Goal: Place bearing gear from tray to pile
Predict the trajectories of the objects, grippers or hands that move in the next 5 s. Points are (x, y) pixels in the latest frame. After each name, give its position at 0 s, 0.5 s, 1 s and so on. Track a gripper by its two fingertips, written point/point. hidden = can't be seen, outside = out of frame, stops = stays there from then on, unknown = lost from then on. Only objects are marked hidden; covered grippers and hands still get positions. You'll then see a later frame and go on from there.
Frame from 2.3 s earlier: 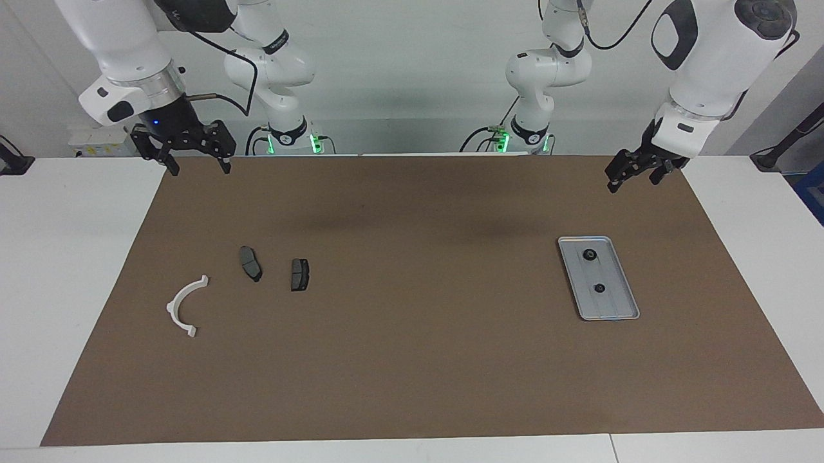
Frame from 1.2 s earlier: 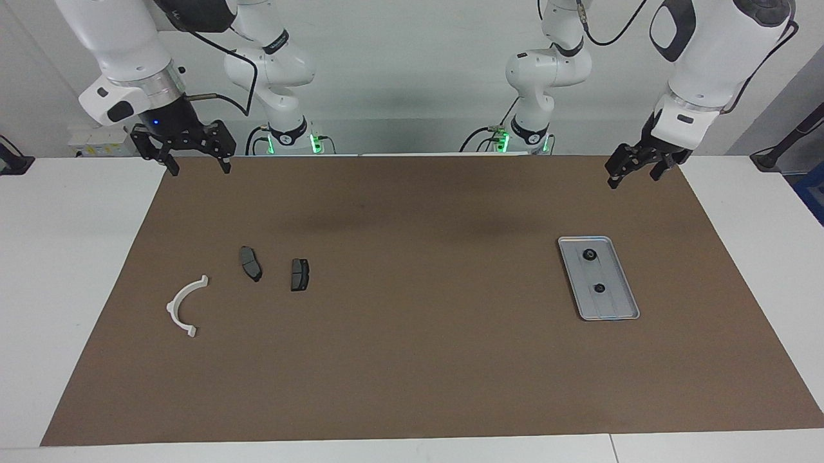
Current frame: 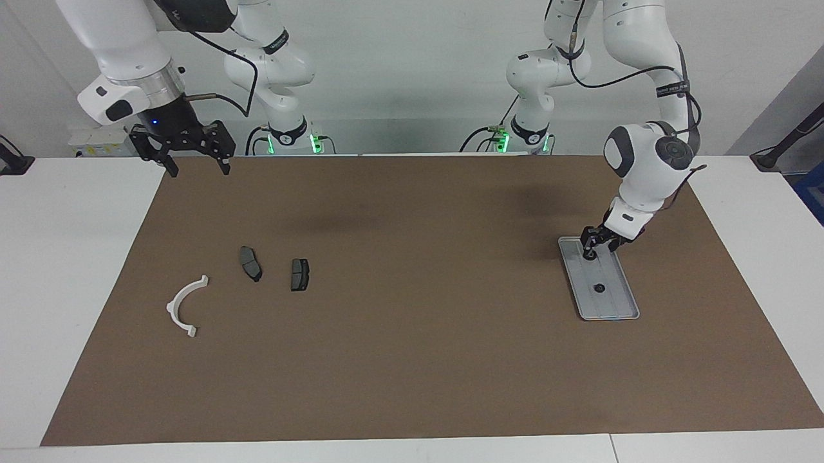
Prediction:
larger black bearing gear: (590, 255) (590, 255) (589, 255) (586, 254) (551, 252) (463, 255) (436, 269) stops
robot's left gripper: (589, 253)/(612, 249) (583, 257)/(603, 255) (582, 257)/(601, 254) (585, 257)/(596, 255) (551, 256)/(563, 251) (454, 254)/(465, 248) (435, 277)/(445, 270) (435, 275)/(445, 268) (450, 281)/(476, 261) (550, 279)/(579, 266) (577, 283)/(600, 278)
robot's right gripper: (176, 174)/(225, 171) (175, 175)/(224, 173) (175, 175)/(223, 173) (180, 175)/(229, 173) (187, 175)/(236, 172) (187, 175)/(236, 172) (197, 175)/(245, 172) (202, 175)/(250, 172) (222, 172)/(268, 172) (291, 183)/(333, 188) (372, 223)/(407, 235)

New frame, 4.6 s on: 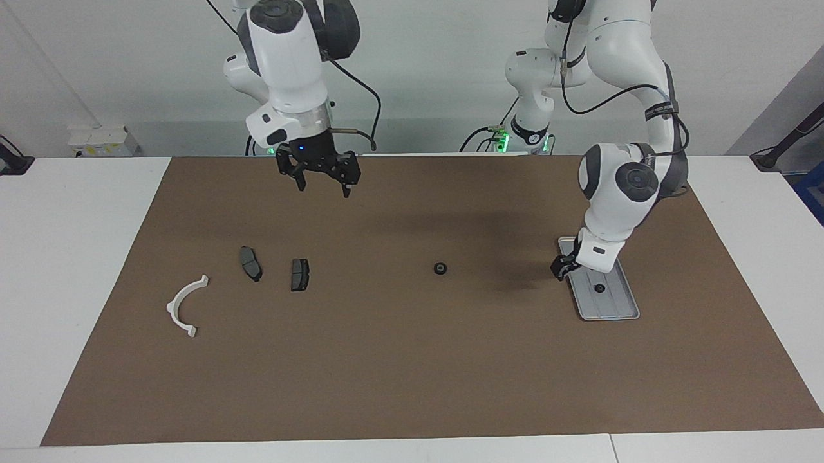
larger black bearing gear: (440, 269) (440, 269) (440, 269) (440, 269) (440, 269) (440, 269) (440, 269) (441, 269) (438, 272) (382, 258) (289, 257)
smaller black bearing gear: (600, 288) (600, 288) (600, 288) (600, 288) (600, 288) (598, 289) (599, 286) (601, 275) (598, 267) (547, 263) (470, 260)
robot's left gripper: (559, 279)/(587, 267) (579, 283)/(600, 279) (588, 288)/(605, 285) (593, 289)/(610, 285) (593, 291)/(610, 287) (595, 292)/(605, 289) (597, 287)/(605, 285) (604, 273)/(612, 271) (599, 269)/(607, 267) (556, 269)/(564, 266) (467, 260)/(475, 256)
robot's right gripper: (301, 187)/(342, 193) (377, 227)/(412, 239) (414, 258)/(445, 274) (425, 260)/(456, 274) (428, 263)/(459, 277) (427, 263)/(457, 276) (431, 266)/(453, 276) (437, 269)/(450, 275) (434, 271)/(446, 276) (375, 261)/(389, 265) (270, 254)/(287, 253)

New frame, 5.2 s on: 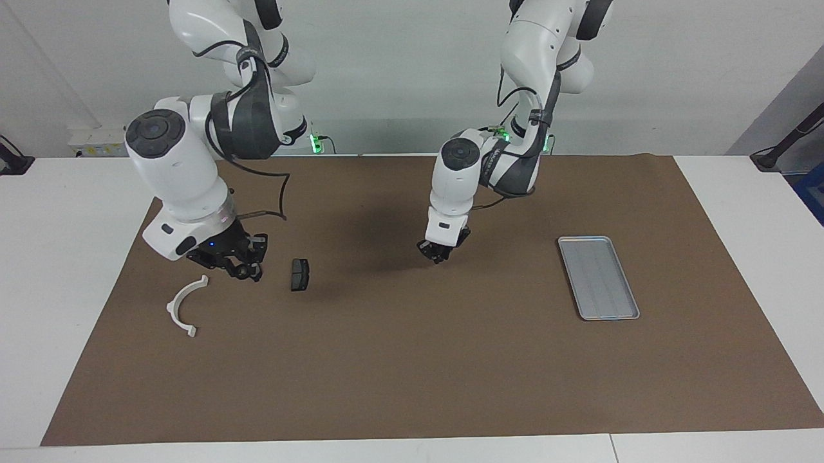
larger black bearing gear: (242, 271) (250, 299) (250, 328) stops
robot's left gripper: (437, 264)/(444, 260) (435, 272)/(442, 268) (436, 273)/(444, 269) (444, 275)/(466, 262) (566, 225)/(596, 206) (608, 195)/(643, 183) (609, 195)/(645, 184) (611, 198)/(647, 187) (605, 196)/(642, 186) stops
robot's right gripper: (235, 273)/(252, 271) (248, 314)/(264, 312) (242, 330)/(257, 328) (245, 331)/(259, 329) (240, 329)/(271, 325) (279, 281)/(319, 283) (369, 242)/(404, 253) (419, 232)/(451, 245) (426, 255)/(458, 268) (424, 263)/(455, 276) (424, 264)/(452, 275)

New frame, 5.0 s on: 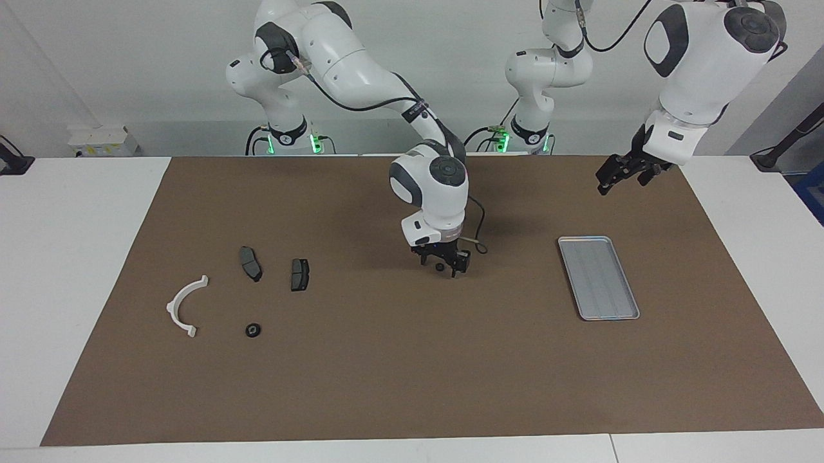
smaller black bearing gear: (439, 268) (439, 268) (438, 268) (401, 268) (305, 275) (231, 296) (212, 319) (213, 335) (220, 339) stops
robot's right gripper: (425, 264)/(451, 275) (432, 268)/(445, 273) (434, 269)/(442, 272) (405, 272)/(414, 275) (302, 274)/(313, 275) (217, 297)/(228, 295) (207, 321)/(218, 320) (214, 339)/(224, 337) (217, 342)/(227, 339) (210, 343)/(234, 338) (199, 324)/(243, 315)

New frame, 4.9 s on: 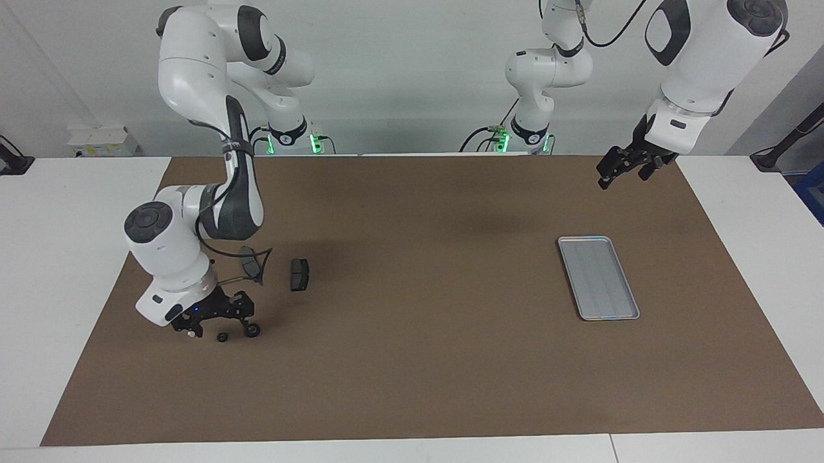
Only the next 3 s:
robot's right gripper: (201, 334)/(243, 325) (183, 273)/(232, 264) (174, 209)/(226, 201) (175, 155)/(225, 152) (180, 162)/(229, 159) stops

